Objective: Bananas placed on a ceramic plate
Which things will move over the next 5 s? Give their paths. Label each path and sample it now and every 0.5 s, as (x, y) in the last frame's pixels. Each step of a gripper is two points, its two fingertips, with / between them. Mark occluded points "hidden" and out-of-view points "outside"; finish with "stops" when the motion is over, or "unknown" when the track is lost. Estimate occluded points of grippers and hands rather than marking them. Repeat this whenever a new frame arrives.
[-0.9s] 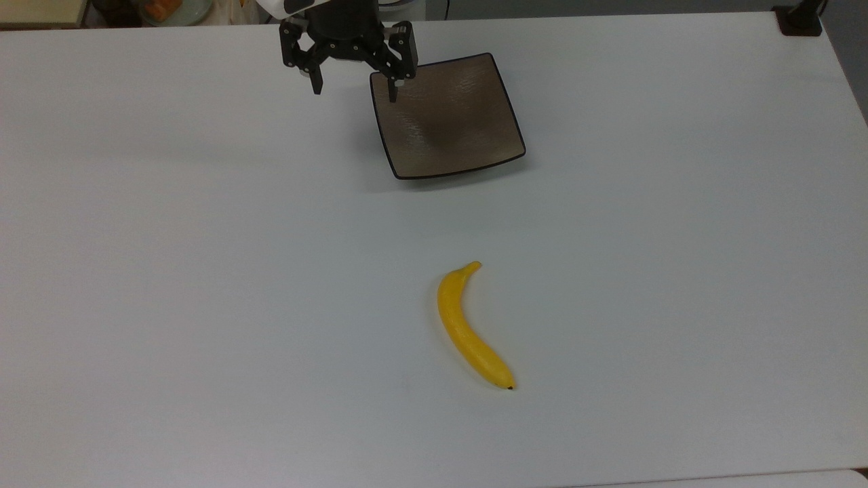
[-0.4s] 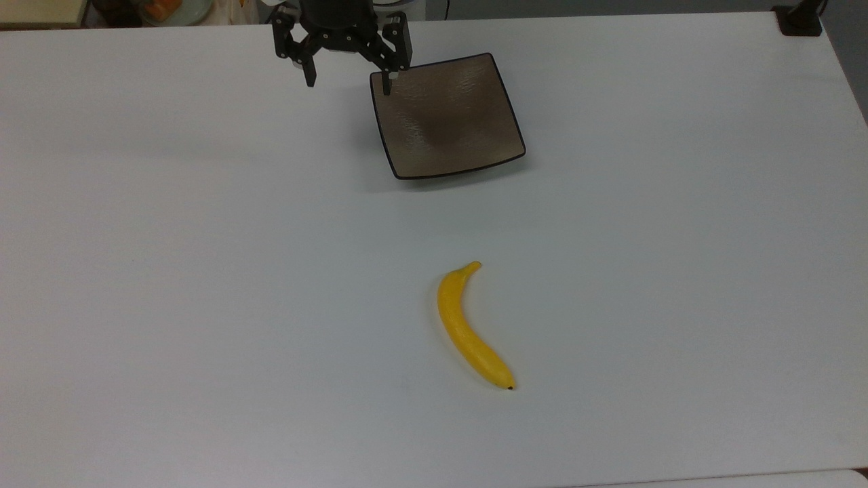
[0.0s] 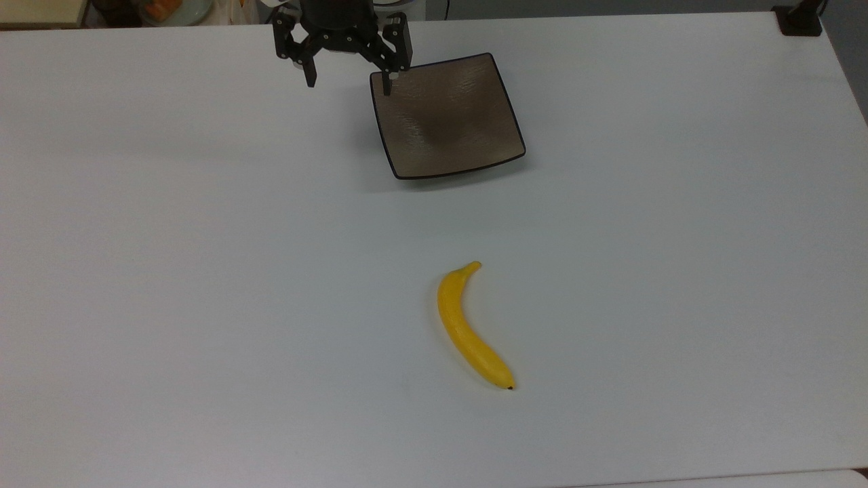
yellow banana: (460, 329) (460, 329) (460, 329) (460, 329) (460, 329) (460, 329) (462, 330) (452, 313) (443, 250) (430, 160) (419, 124)
gripper: (315, 82)/(384, 90) (322, 102)/(392, 108) (345, 161)/(416, 164) (374, 218)/(443, 219) (418, 281)/(482, 276) (426, 308)/(485, 302) (445, 313)/(465, 311) (434, 312)/(455, 310) (424, 230)/(447, 229) (415, 135)/(436, 134) (398, 83)/(424, 81)

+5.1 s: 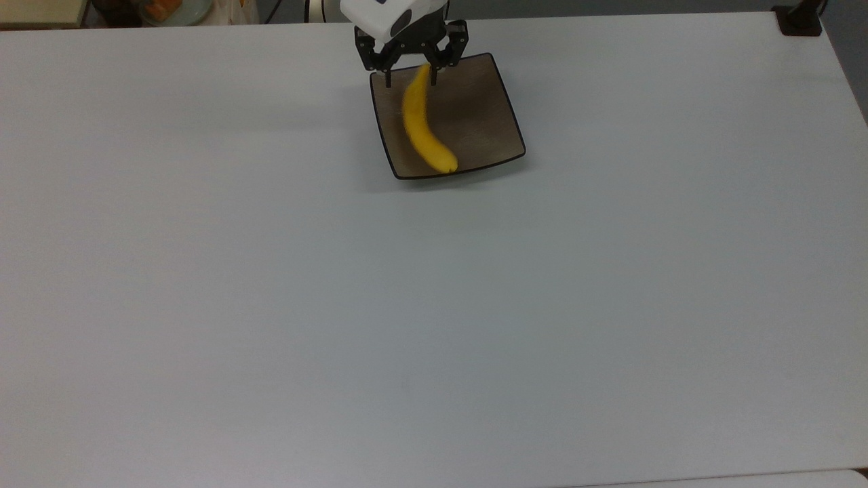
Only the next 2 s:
yellow banana: (416, 123) (443, 115) stops
gripper: (391, 82)/(430, 80) (379, 77)/(442, 74) (363, 81)/(432, 85) (350, 98)/(420, 104) (348, 87)/(418, 93)

